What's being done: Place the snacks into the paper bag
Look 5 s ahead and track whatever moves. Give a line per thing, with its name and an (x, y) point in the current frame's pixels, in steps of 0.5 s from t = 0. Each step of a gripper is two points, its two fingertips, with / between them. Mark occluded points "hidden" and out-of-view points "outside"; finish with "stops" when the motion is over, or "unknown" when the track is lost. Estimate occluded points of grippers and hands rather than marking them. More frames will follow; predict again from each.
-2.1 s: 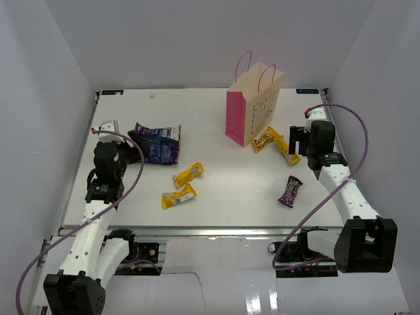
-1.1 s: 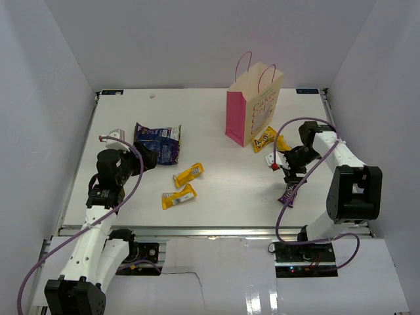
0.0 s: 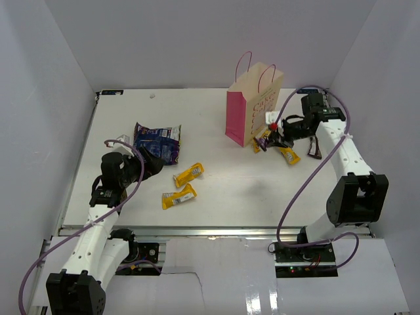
purple and brown candy packet: (263, 142) (247, 68) (243, 47) hidden hidden hidden hidden hidden hidden hidden hidden
yellow snack bar: (188, 175) (188, 175) (188, 175) (188, 175) (188, 175) (186, 174) (192, 153) (232, 68) (247, 76) (250, 68) (254, 63)
robot's left gripper: (149, 167)/(164, 161) (152, 170)/(167, 164) (153, 170)/(168, 164) (159, 173)/(174, 167) (179, 164)/(196, 164) (188, 169)/(195, 172) (198, 153)/(201, 154) (242, 53)/(245, 54) (253, 69)/(255, 69) (257, 59)/(259, 59) (257, 56)/(260, 56)
robot's right gripper: (265, 145)/(265, 142) (250, 63)/(252, 61) (246, 56)/(249, 55) (245, 68)/(259, 63) (240, 103)/(253, 81) (264, 141)/(276, 123) (268, 141)/(281, 123) (270, 144)/(283, 128) (271, 152)/(285, 137) (270, 157)/(284, 143) (271, 154)/(286, 141)

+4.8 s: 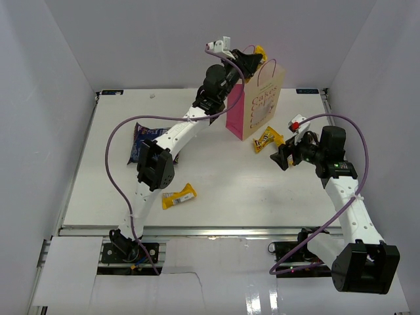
yellow snack bar: (287, 150) (287, 150) (287, 150) (288, 140) (289, 122) (282, 100) (273, 77) (264, 54) hidden hidden hidden
yellow snack bar: (178, 197) (178, 197) (178, 197) (178, 197) (178, 197) (178, 197) (178, 197) (178, 197) (181, 195) (188, 184) (212, 139)
robot's left gripper: (258, 54)/(260, 54) (251, 61)/(264, 59) (212, 85)/(232, 89) (163, 169)/(183, 167) (161, 189)/(180, 186) (163, 191)/(182, 188) (164, 191)/(183, 188) (166, 195)/(185, 193) (171, 191)/(190, 192) (183, 186)/(190, 188) (207, 140)/(210, 140)
robot's right gripper: (270, 155)/(285, 142) (272, 151)/(287, 139) (276, 147)/(293, 140) (281, 155)/(289, 149) (286, 134)/(288, 132) (286, 38)/(288, 38) (260, 42)/(263, 42) (259, 44)/(270, 42) (259, 40)/(277, 34) (267, 83)/(280, 72) (290, 116)/(304, 105)

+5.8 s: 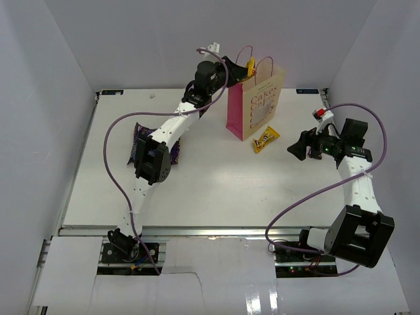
purple and brown candy packet: (314, 146) (314, 146) (314, 146) (314, 144) (308, 101) (279, 29) (265, 48) hidden hidden hidden hidden
robot's left gripper: (246, 71)/(248, 70) (242, 70)/(253, 66) (170, 115)/(190, 113) (152, 167)/(170, 159) (147, 171)/(166, 162) (146, 171)/(165, 162) (147, 170)/(166, 161) (147, 169)/(167, 160) (149, 145)/(168, 139) (168, 132)/(187, 132) (166, 138)/(174, 140)
robot's right gripper: (288, 148)/(300, 141) (298, 145)/(316, 144) (311, 138)/(325, 140) (312, 143)/(315, 144) (308, 102)/(308, 102) (280, 31)/(281, 31) (265, 51)/(266, 50) (265, 51)/(274, 48) (294, 89)/(309, 80) (289, 134)/(302, 126) (290, 138)/(303, 130)

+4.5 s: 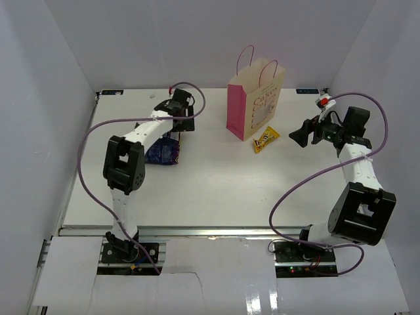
large purple snack bag: (156, 144) (155, 144) (161, 146) (189, 131) (194, 125) (210, 86) (221, 71) (224, 62) (228, 51) (233, 42) (241, 46)
robot's left gripper: (167, 130)/(186, 130) (166, 138)/(175, 139) (170, 139)/(178, 141) (186, 123)/(194, 124) (190, 117)/(198, 117) (206, 66)/(213, 66) (215, 53)/(221, 53) (217, 45)/(222, 44) (222, 37)/(226, 36) (226, 24)/(230, 23) (235, 37)/(238, 36)
robot's right gripper: (289, 134)/(302, 125) (290, 138)/(303, 129) (292, 138)/(305, 130) (273, 158)/(276, 140) (257, 161)/(257, 141) (256, 156)/(258, 135) (252, 152)/(257, 133) (223, 127)/(237, 109) (215, 90)/(236, 79) (235, 63)/(240, 62) (246, 64)/(250, 63)

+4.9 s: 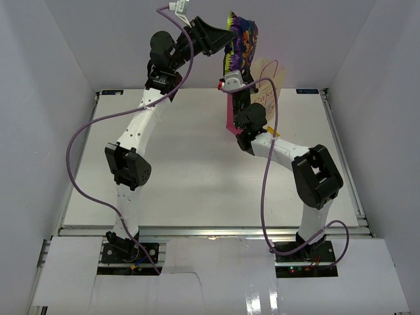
large purple snack bag: (240, 46) (244, 48) (245, 56) (246, 63) (247, 65) (248, 67) (248, 68) (253, 84) (253, 97) stops
robot's left gripper: (235, 34)/(237, 34) (236, 39)/(239, 38) (238, 47)/(241, 46) (240, 53)/(243, 52) (242, 55)/(245, 53) (241, 55)/(246, 52) (241, 55)/(246, 53) (242, 56)/(247, 53) (243, 57)/(248, 54) (193, 89)/(210, 90) (165, 148)/(183, 145)
robot's right gripper: (243, 65)/(247, 64) (249, 62)/(253, 61) (248, 71)/(256, 69) (245, 81)/(263, 75) (246, 84)/(267, 78) (245, 85)/(267, 78) (245, 86)/(265, 80) (242, 89)/(262, 82) (244, 84)/(266, 78) (264, 104)/(283, 91) (259, 142)/(275, 150)

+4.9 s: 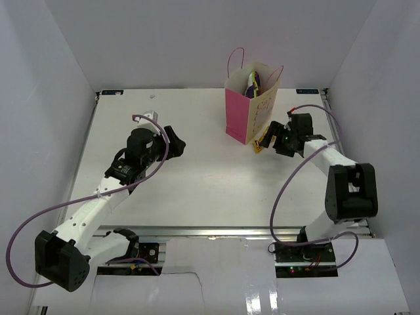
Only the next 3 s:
yellow M&M's packet: (266, 139) (267, 140) (269, 136) (263, 105) (251, 72) (239, 91) hidden
robot's left gripper: (166, 146)/(184, 142) (159, 152)/(176, 146) (158, 153)/(176, 147) (159, 147)/(177, 142) (161, 147)/(178, 143) (160, 143)/(178, 141) unknown
robot's right gripper: (260, 144)/(276, 151) (262, 137)/(273, 145) (276, 140)/(277, 140) (257, 106)/(257, 106) (249, 71)/(260, 68) (250, 79)/(272, 69) unknown

